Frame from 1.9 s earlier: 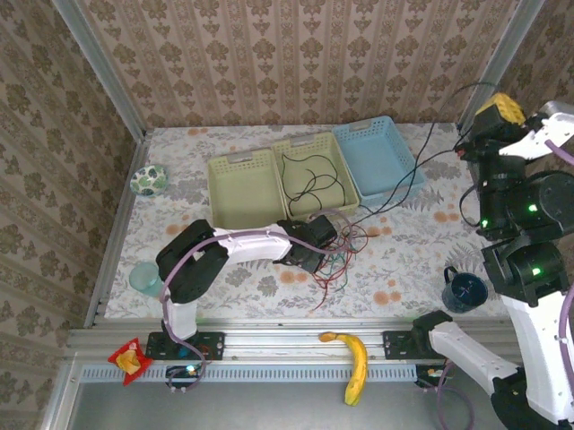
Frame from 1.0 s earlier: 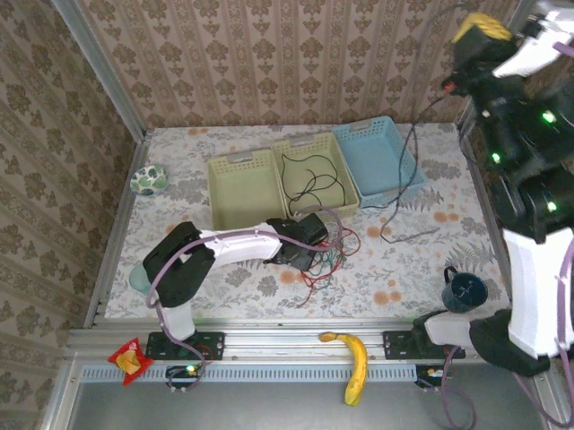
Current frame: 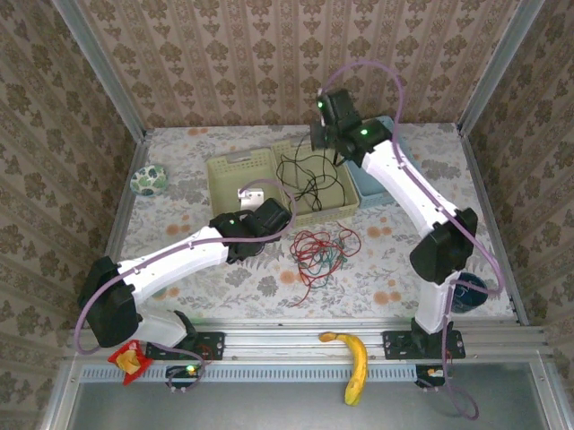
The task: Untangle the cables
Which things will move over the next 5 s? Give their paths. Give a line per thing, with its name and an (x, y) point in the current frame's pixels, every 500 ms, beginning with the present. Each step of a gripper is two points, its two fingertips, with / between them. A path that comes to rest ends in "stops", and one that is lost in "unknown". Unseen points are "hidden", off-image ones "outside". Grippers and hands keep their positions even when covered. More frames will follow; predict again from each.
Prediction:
red cable: (337, 244) (337, 244) (337, 244) (337, 244) (337, 244) (337, 244) (337, 244) (337, 244) (337, 244) (339, 240) (366, 208)
robot's left gripper: (235, 221)/(268, 220) (235, 222)/(268, 222) (238, 219)/(271, 218) (240, 220)/(273, 221) (275, 219)/(307, 232) (291, 226)/(320, 244) (315, 242)/(336, 263) (293, 241)/(314, 255) (298, 243)/(317, 257) (298, 247)/(317, 261) (299, 250)/(317, 264)
robot's right gripper: (324, 130)/(324, 130) (344, 154)/(344, 154) (335, 174)/(335, 174) (331, 155)/(347, 159) (359, 204)/(377, 207) (358, 249)/(378, 248) (367, 244)/(387, 246) (347, 248)/(361, 249) (339, 247)/(345, 247) (346, 239)/(346, 239) (391, 191)/(391, 191)

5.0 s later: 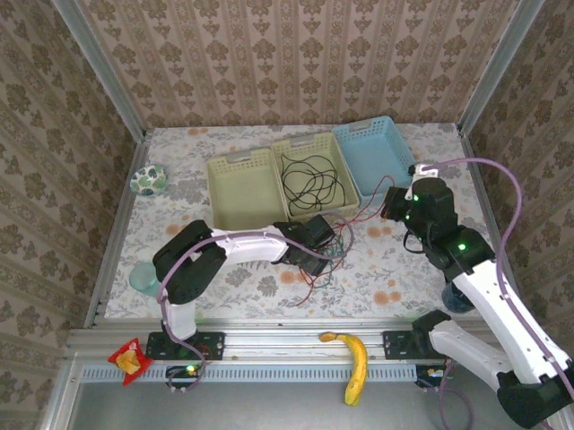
red cable: (366, 208) (415, 150) (413, 149) (399, 163) (384, 177) stops
red cable: (319, 245) (319, 245) (319, 245) (319, 245) (319, 245) (319, 245) (319, 245) (319, 245) (321, 243) (341, 231) (376, 203)
green cable: (327, 261) (327, 261) (327, 261) (327, 261) (327, 261) (327, 261) (327, 261) (327, 261) (327, 261) (330, 259) (339, 252)
robot's left gripper: (299, 250)/(317, 264) (295, 249)/(318, 265) (295, 217)/(324, 232) (267, 216)/(299, 224) (274, 219)/(305, 229) (281, 220)/(312, 231) (301, 228)/(325, 241) (296, 226)/(321, 238) (300, 233)/(323, 245) (305, 248)/(322, 259) (306, 249)/(325, 262)
robot's right gripper: (392, 190)/(392, 190) (435, 145)/(435, 145) (381, 131)/(381, 131) (371, 126)/(371, 126) (382, 160)/(382, 160) (378, 164)/(393, 168) (363, 207)/(374, 211) (335, 229)/(343, 231) (338, 227)/(338, 227) (363, 207)/(363, 207) (418, 169)/(418, 169)

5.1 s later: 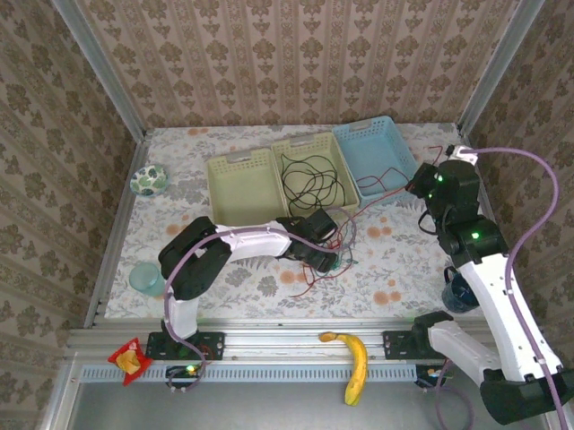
red cable: (384, 197) (422, 181) (449, 164) (463, 149) (424, 144) (384, 138) (360, 138) (358, 138) (359, 148) (365, 159) (370, 163)
green cable: (342, 251) (356, 235) (381, 251) (402, 264) stops
robot's right gripper: (426, 167)/(426, 167) (472, 147)/(472, 147) (512, 138)/(512, 138) (488, 127)/(488, 127) (400, 95)/(400, 95) (386, 58)/(386, 58) (368, 74)/(368, 74) (342, 81)/(342, 81) (351, 103)/(351, 103) (394, 141)/(394, 141) (387, 159)/(387, 159)

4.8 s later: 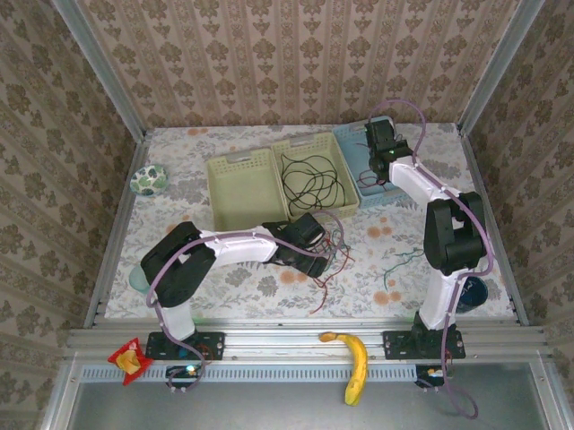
red cable: (330, 268) (330, 268) (330, 268) (330, 268) (330, 268) (330, 267) (343, 247) (364, 214) (386, 193) (428, 177) (435, 166)
red cable: (323, 255) (323, 255) (322, 255) (320, 255) (320, 255) (321, 255) (330, 253) (340, 252) (337, 253) stops
green cable: (334, 251) (334, 251) (333, 251) (331, 253) (331, 253) (331, 252) (339, 245) (347, 237) (353, 235) (373, 242) (374, 245)
green cable: (336, 245) (336, 245) (336, 245) (336, 245) (336, 245) (336, 244) (341, 236) (347, 223) (353, 219) (366, 228) (366, 228)
robot's left gripper: (296, 253)/(318, 266) (296, 252)/(318, 265) (299, 246)/(321, 259) (299, 241)/(320, 254) (296, 245)/(317, 258) (296, 247)/(316, 260) (299, 248)/(319, 261) (300, 249)/(320, 262) (301, 250)/(306, 253) stops
robot's right gripper: (397, 154)/(397, 154) (377, 162)/(391, 161) (382, 165)/(398, 166) (331, 243)/(344, 238) (336, 250)/(349, 246) (343, 250)/(343, 250) (358, 209)/(358, 209) (387, 163)/(387, 163) (425, 142)/(425, 142) (475, 143)/(475, 143) (455, 123)/(455, 123)

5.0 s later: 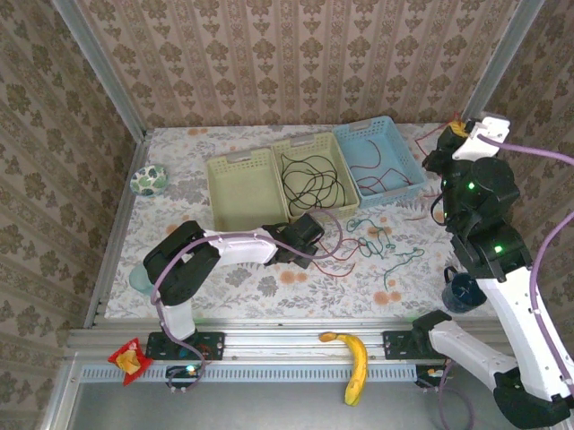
red cable: (435, 166) (370, 125) (366, 130) (365, 147) (365, 164) (366, 173) stops
red cable: (335, 255) (335, 255) (335, 255) (335, 255) (335, 255) (335, 255) (335, 256) (334, 258) (333, 252) (332, 237) (328, 241)
green cable: (374, 245) (374, 245) (374, 245) (374, 245) (374, 245) (374, 245) (374, 245) (374, 246) (363, 251) (342, 261) (327, 268)
robot's left gripper: (304, 251)/(304, 251) (304, 251)/(304, 251) (305, 252)/(305, 252) (305, 252)/(305, 253) (305, 253)/(305, 253) (305, 253)/(305, 253) (304, 255)/(305, 255) (305, 252)/(305, 252) (305, 244)/(305, 245) (310, 212)/(311, 213) (313, 215)/(313, 216)
robot's right gripper: (455, 124)/(455, 124) (417, 60)/(417, 60) (407, 31)/(407, 31) (376, 79)/(376, 79) (359, 103)/(359, 103) (393, 132)/(393, 132) (374, 176)/(386, 174) (378, 175)/(395, 178) (363, 238)/(380, 241) (390, 235)/(404, 246) (335, 247)/(349, 247)

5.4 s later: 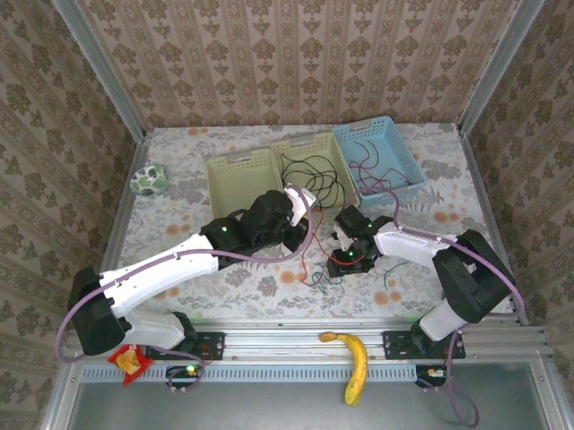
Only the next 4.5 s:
red cable: (322, 248) (314, 236) (243, 190) (283, 191) (320, 177) (357, 162) (372, 156) stops
green cable: (324, 280) (337, 271) (347, 262) (349, 250) (356, 247) (364, 244) hidden hidden hidden (235, 221)
robot's left gripper: (307, 219)/(308, 219) (292, 211)/(293, 211) (209, 170)/(210, 170) (255, 161)/(255, 161) (336, 121)/(336, 121) (332, 132)/(361, 134) (240, 160)/(274, 148) (189, 202)/(219, 183) (236, 184)/(270, 176) (341, 213)/(364, 234)
robot's right gripper: (334, 274)/(347, 271) (347, 271)/(347, 271) (356, 264)/(356, 264) (358, 250)/(358, 250) (373, 238)/(373, 238) (381, 237)/(381, 237) (352, 232)/(352, 232) (279, 194)/(281, 193) (312, 193)/(324, 193) (396, 240)/(408, 250)

